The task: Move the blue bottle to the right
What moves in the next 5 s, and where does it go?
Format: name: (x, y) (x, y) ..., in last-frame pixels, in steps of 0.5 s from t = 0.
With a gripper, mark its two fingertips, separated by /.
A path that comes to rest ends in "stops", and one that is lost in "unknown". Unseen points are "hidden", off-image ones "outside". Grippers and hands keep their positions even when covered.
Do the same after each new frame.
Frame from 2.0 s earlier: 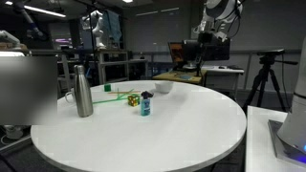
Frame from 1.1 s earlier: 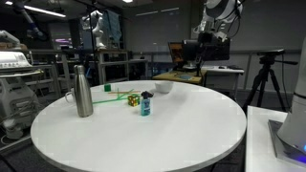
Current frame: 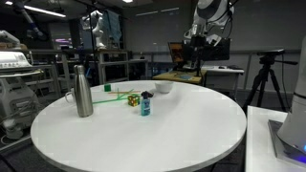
gripper: (192, 69)/(192, 69) (184, 76)/(180, 77) (173, 78)/(164, 78) (169, 85)/(156, 86) (169, 92)/(156, 94) (165, 89)/(152, 91) (157, 90)/(144, 93) (153, 95)/(139, 98) (151, 96)/(137, 99) (150, 95)/(137, 98) (147, 97)/(140, 99)

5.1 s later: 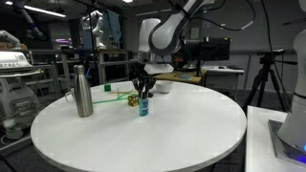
small blue bottle with black cap: (144, 105) (144, 105) (146, 103) (153, 98) (163, 94) (173, 91) (182, 89) (187, 90) (189, 92) (192, 95) (193, 98)
gripper: (145, 97)/(140, 98) (144, 97)/(140, 98) (146, 96)/(142, 97) (154, 90)/(150, 91) (163, 87)/(160, 87) (173, 85)/(170, 85) (183, 82)/(179, 83) (189, 82)/(185, 83) (191, 85)/(188, 86) (193, 88)/(189, 88) (194, 91)/(190, 92)

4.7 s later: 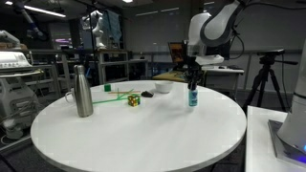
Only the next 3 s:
small blue bottle with black cap: (193, 96) (194, 99) (195, 101) stops
gripper: (193, 89)/(190, 90) (194, 92)/(191, 93) (194, 92)/(191, 93) (195, 94)/(191, 95) (197, 93)/(189, 94) (199, 90)/(187, 93) (195, 83)/(183, 85)

